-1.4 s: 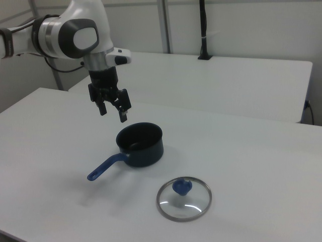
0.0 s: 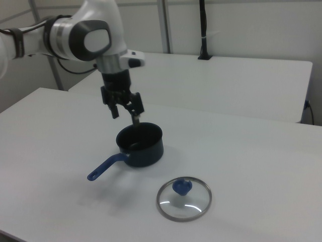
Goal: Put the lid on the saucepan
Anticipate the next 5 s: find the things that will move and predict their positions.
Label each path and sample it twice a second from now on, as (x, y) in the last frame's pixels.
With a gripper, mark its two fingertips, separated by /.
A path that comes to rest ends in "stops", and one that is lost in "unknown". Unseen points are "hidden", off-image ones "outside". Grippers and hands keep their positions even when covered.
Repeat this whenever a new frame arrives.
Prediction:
glass lid with blue knob: (184, 199) (184, 199) (184, 199) (184, 199) (184, 199) (184, 199) (182, 191) (177, 171) (172, 151) (161, 137) (138, 135)
gripper: (138, 126)/(119, 119) (165, 141)/(144, 133) (188, 164)/(166, 155) (193, 183)/(171, 175) (192, 191)/(170, 185) (192, 193)/(174, 188) (192, 193)/(175, 189) (198, 183)/(181, 178) (194, 149)/(179, 144) (160, 130)/(147, 126) (138, 129)/(126, 125)

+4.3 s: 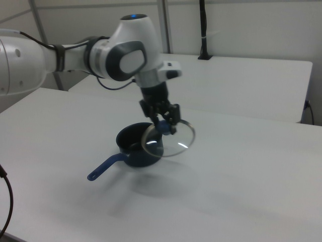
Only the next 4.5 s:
glass lid with blue knob: (169, 138) (146, 136) (133, 135) (136, 135) (138, 135) stops
gripper: (175, 133)/(161, 129) (143, 129)/(131, 125) (138, 133)/(127, 130) (140, 132)/(129, 128) (141, 131)/(131, 127) (142, 131)/(132, 127) (143, 132)/(131, 127) (146, 124)/(132, 118) (128, 111)/(112, 105) (115, 115)/(96, 109)

